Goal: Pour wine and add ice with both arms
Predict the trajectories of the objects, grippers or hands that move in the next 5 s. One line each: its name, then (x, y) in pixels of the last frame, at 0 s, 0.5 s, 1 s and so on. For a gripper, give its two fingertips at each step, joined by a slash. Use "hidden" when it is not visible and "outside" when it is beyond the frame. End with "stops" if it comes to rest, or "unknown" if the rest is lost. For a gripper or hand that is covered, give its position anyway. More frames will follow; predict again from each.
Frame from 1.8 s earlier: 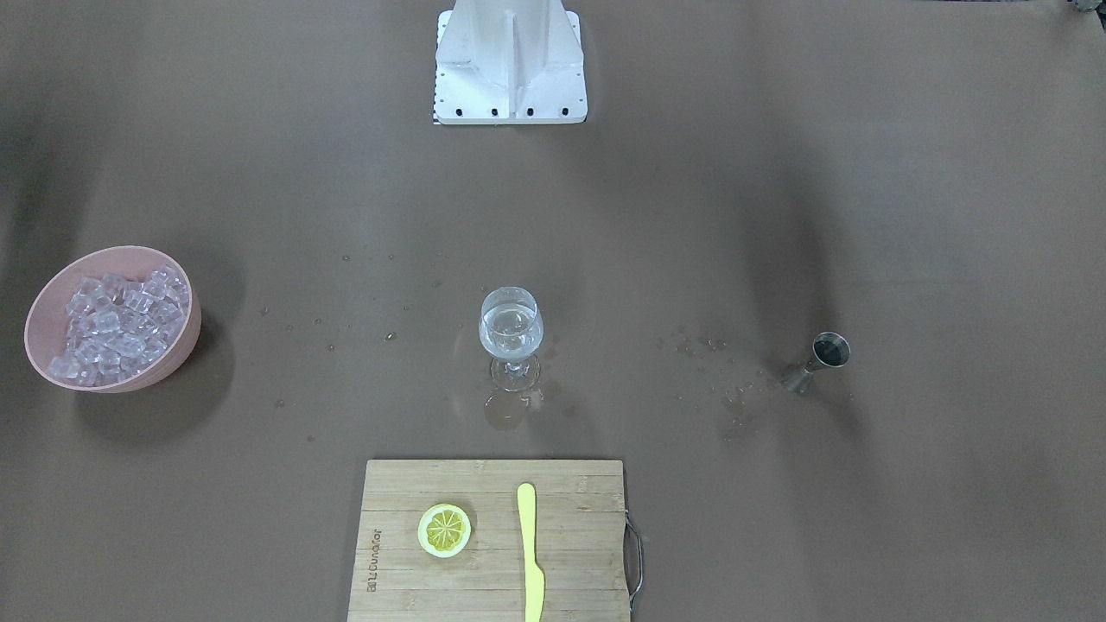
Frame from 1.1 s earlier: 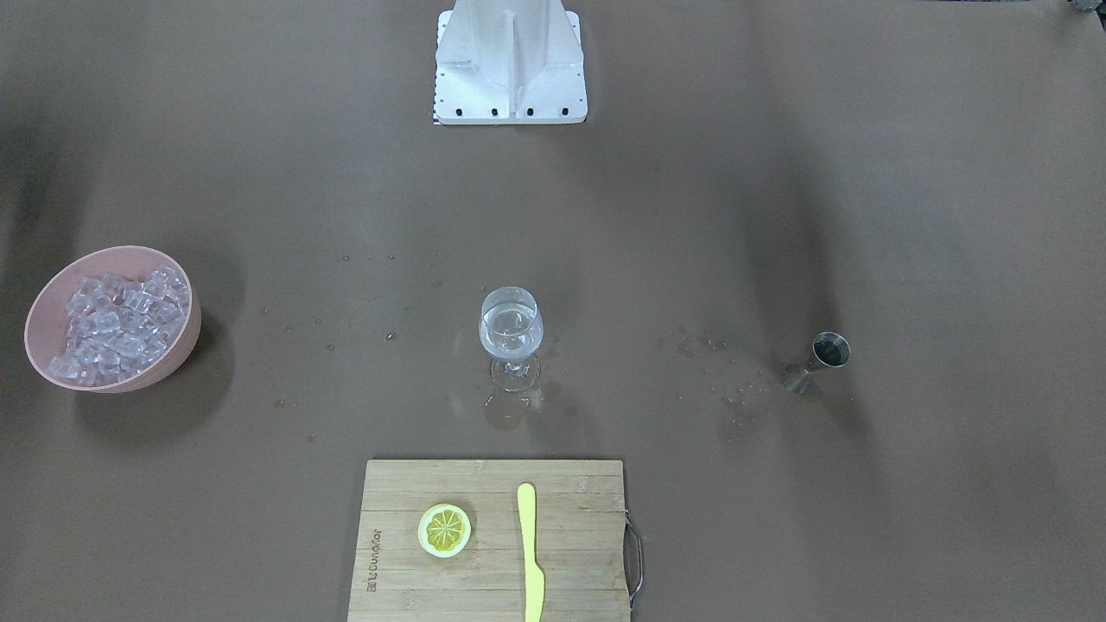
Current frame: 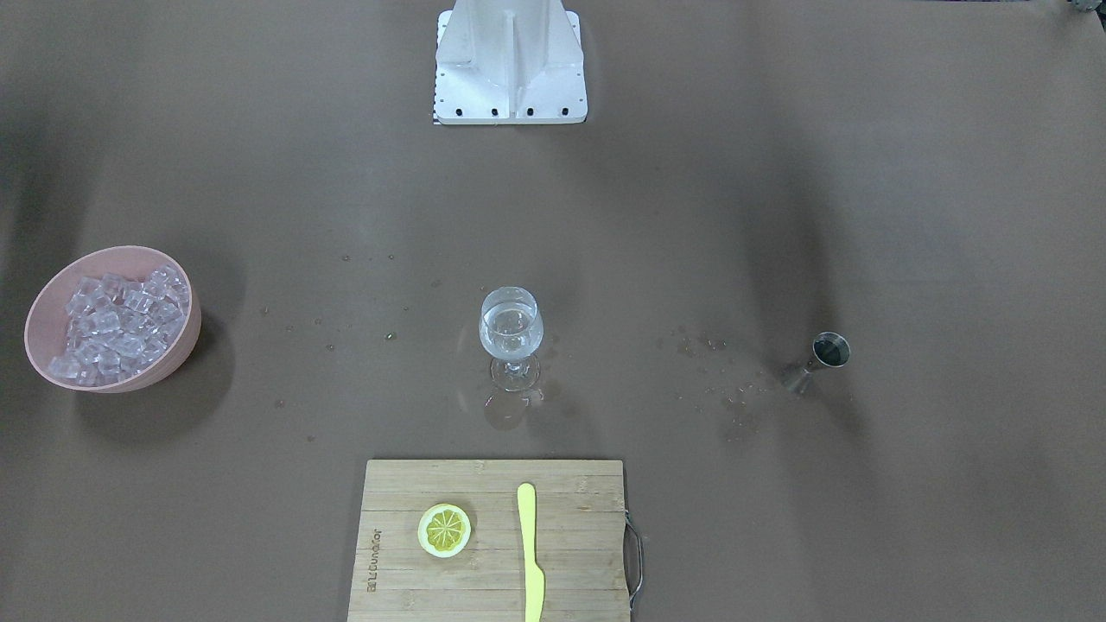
robot's left gripper: outside outside outside outside/(1094, 282) (968, 258)/(903, 270) (834, 249)/(778, 270) (786, 237)/(736, 264) (797, 260)/(751, 291) (802, 285)/(758, 317) (819, 304)/(776, 339) (822, 326)/(781, 364)

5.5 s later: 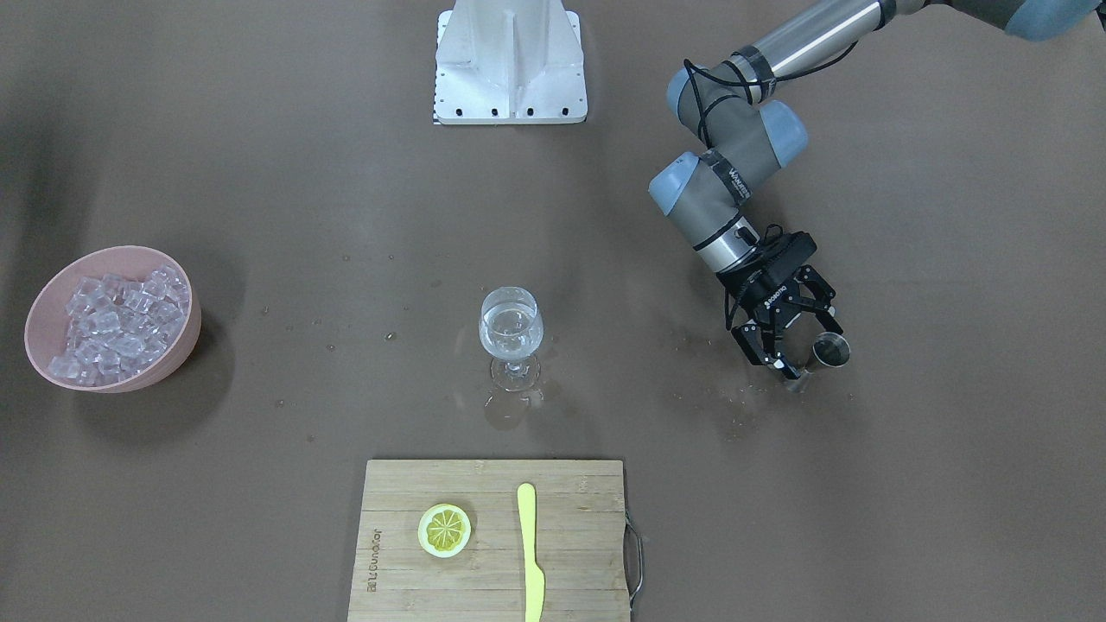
steel jigger: (816, 363) (816, 363) (816, 363) (824, 360) (832, 357) (837, 353) (802, 337) (767, 321) (724, 305) (678, 289) (631, 273)
robot's left gripper: (839, 337)/(799, 378) (847, 344)/(809, 385) (848, 351)/(810, 393) (847, 366)/(823, 392) (841, 380)/(831, 391) (858, 375)/(846, 387) (828, 370)/(810, 378) (743, 354)/(722, 355) (659, 328)/(637, 323) (632, 315)/(612, 308) (615, 306)/(596, 298)

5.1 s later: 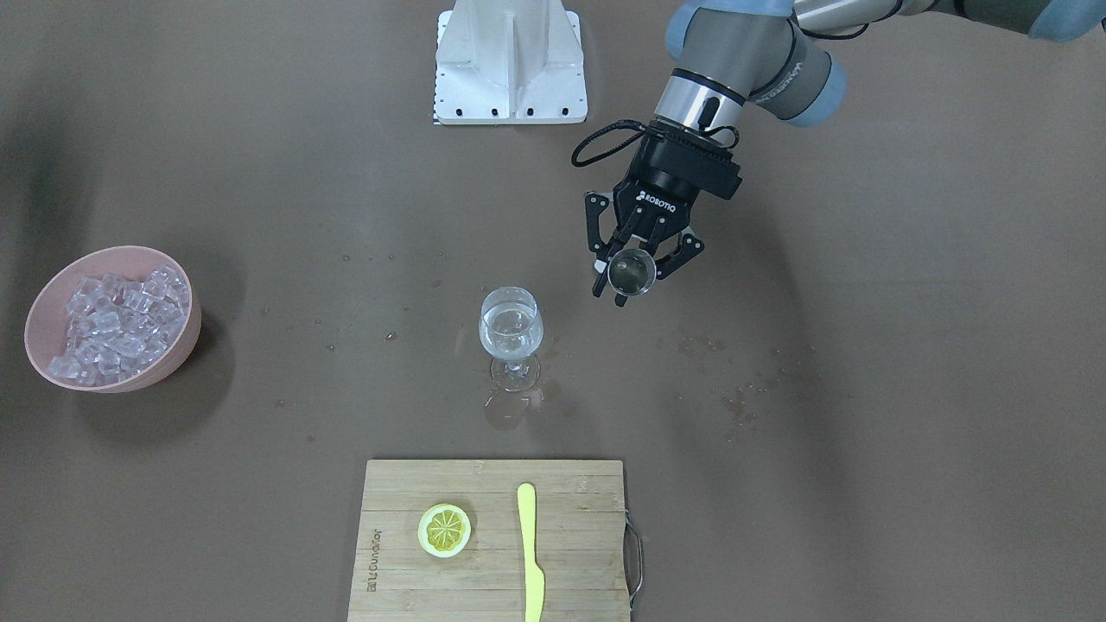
steel jigger: (626, 271) (608, 247) (581, 235) (550, 230) (535, 227) (526, 226) (517, 225) (523, 227) (529, 230) (536, 233) (541, 236)
robot's left gripper: (613, 305)/(594, 297) (611, 285)/(591, 278) (576, 266)/(556, 260) (562, 266)/(542, 261) (540, 262)/(521, 257) (539, 253)/(521, 248) (545, 249)/(526, 244) (563, 245)/(545, 241) (553, 238)/(535, 234) (568, 247)/(550, 244) (572, 257)/(554, 254)

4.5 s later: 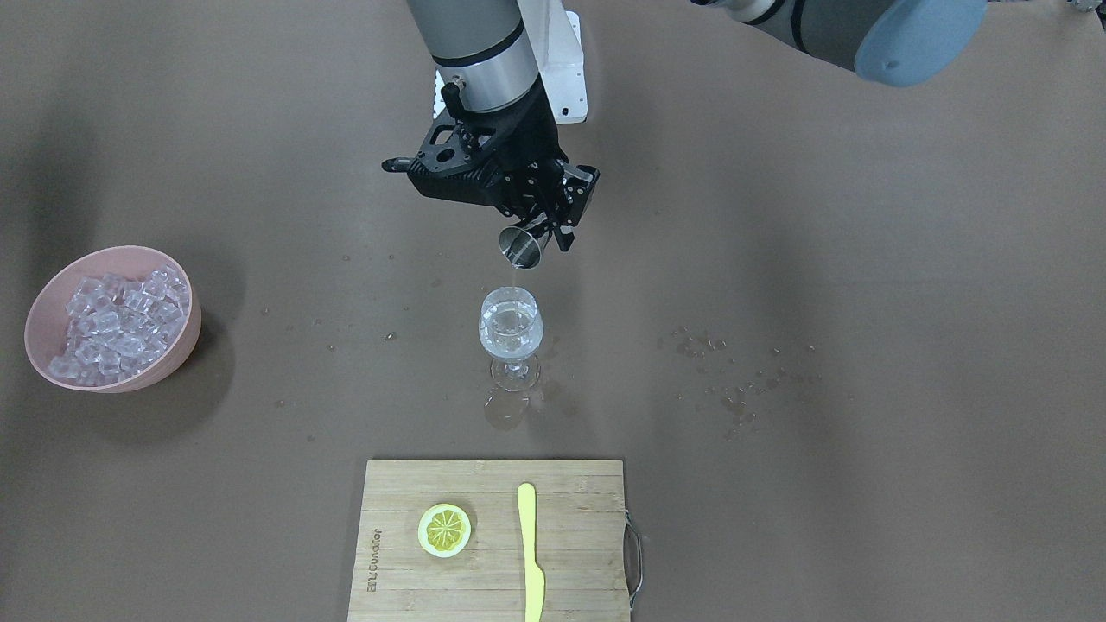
steel jigger: (536, 233) (541, 236) (545, 238) (547, 237) (549, 235) (561, 238) (630, 262) (742, 304) (854, 346) (852, 336) (821, 314)
robot's left gripper: (568, 248)/(550, 244) (572, 257)/(554, 254) (574, 256)/(556, 254) (573, 260)/(556, 258) (574, 258)/(557, 256) (588, 251)/(569, 248) (648, 295)/(626, 293) (759, 355)/(736, 354) (858, 380)/(836, 382) (881, 374)/(863, 377) (829, 344)/(813, 347)

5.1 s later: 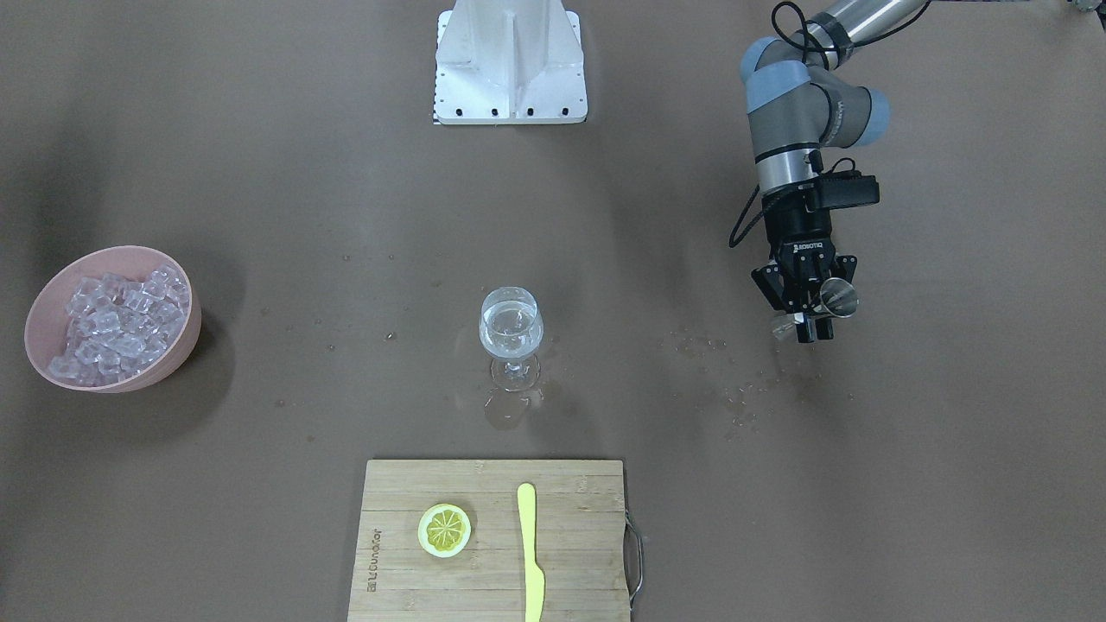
steel jigger: (817, 311) (817, 314) (816, 316) (816, 320) (811, 322) (807, 325) (804, 326) (803, 326) (801, 325) (797, 326) (792, 328)
robot's left gripper: (826, 342)/(810, 345) (828, 341)/(813, 344) (828, 346)/(813, 350) (828, 349)/(813, 353) (827, 355)/(811, 359) (821, 354)/(806, 358) (821, 354)/(806, 358) (821, 354)/(806, 359) (818, 352)/(802, 356) (817, 351)/(800, 355) (823, 347)/(791, 355)

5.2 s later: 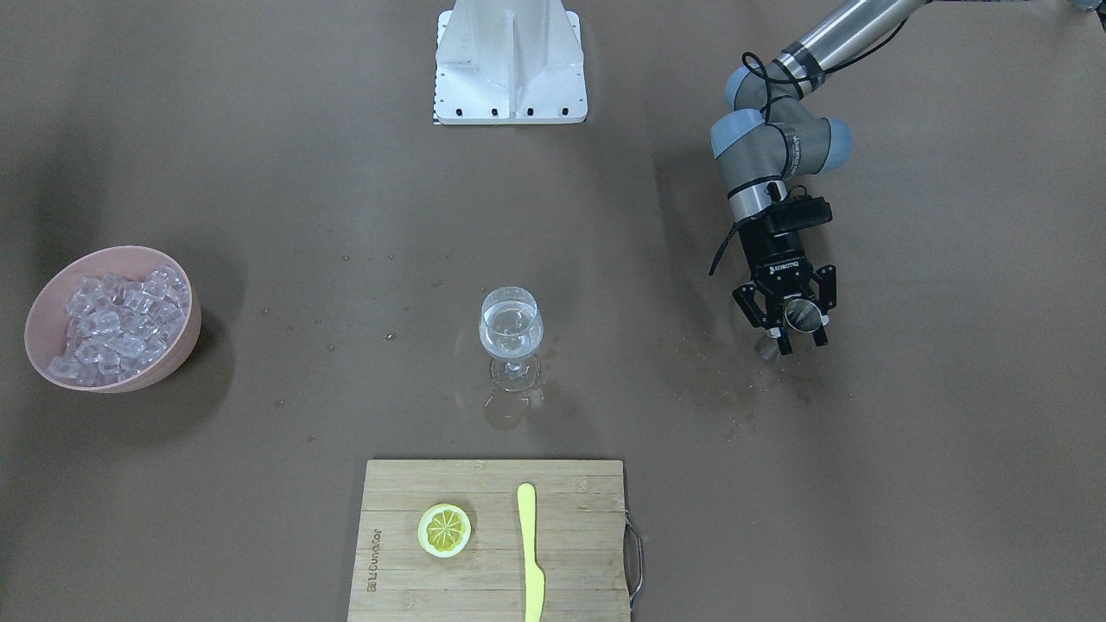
robot's left gripper: (823, 347)/(791, 355) (833, 337)/(776, 352) (826, 332)/(767, 345) (823, 313)/(765, 325) (828, 287)/(769, 296) (803, 260)/(744, 265) (802, 198)/(736, 202) (857, 216)/(781, 221) (930, 288)/(846, 294) (965, 303)/(881, 311) (970, 305)/(885, 313)
robot's right gripper: outside outside outside outside outside outside outside (16, 265)/outside (95, 283)/(12, 293) (127, 328)/(48, 341) (135, 331)/(58, 344)

